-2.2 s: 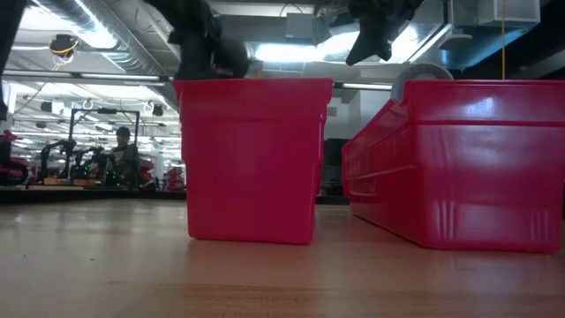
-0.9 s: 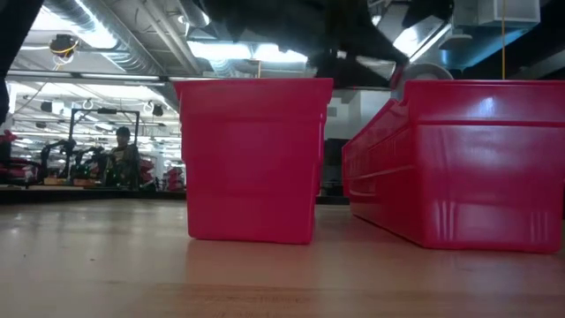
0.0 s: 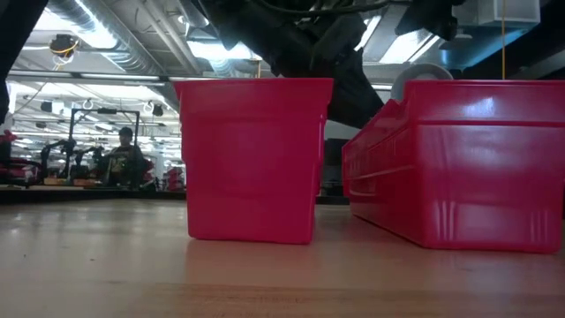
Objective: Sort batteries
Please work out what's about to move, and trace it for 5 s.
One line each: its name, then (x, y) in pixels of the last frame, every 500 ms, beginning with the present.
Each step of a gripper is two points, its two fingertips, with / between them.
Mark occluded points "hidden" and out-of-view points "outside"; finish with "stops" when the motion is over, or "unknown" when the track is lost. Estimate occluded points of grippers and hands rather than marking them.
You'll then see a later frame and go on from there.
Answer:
robot's left gripper: (373, 127)/(385, 118) (374, 125)/(389, 114) (362, 78)/(380, 56) (317, 46)/(328, 22) (284, 9)/outside (237, 7)/outside outside outside outside (136, 14)/(136, 14) (140, 53)/(140, 52)
robot's right gripper: (397, 37)/(398, 37) (392, 32)/(392, 32) (398, 34)/(398, 35) (408, 36)/(408, 36) (405, 18)/(405, 19) outside outside outside outside (443, 35)/(443, 35) (458, 56)/(457, 56)

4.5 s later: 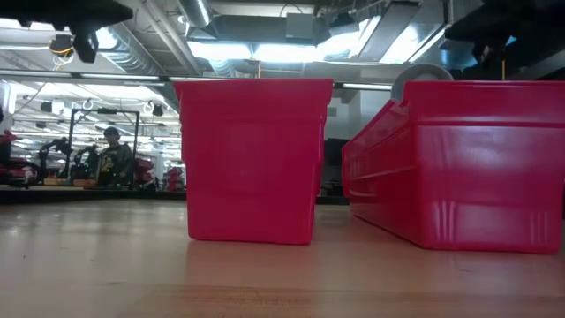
robot's left gripper: (136, 14)/(136, 14) (140, 53)/(140, 52) (151, 62)/(151, 62) (151, 76)/(151, 76) (147, 79)/(147, 79) stops
robot's right gripper: (443, 35)/(443, 35) (458, 56)/(457, 56) (456, 66)/(455, 66) (466, 67)/(465, 68) (463, 77)/(463, 77) (458, 83)/(457, 84) stops

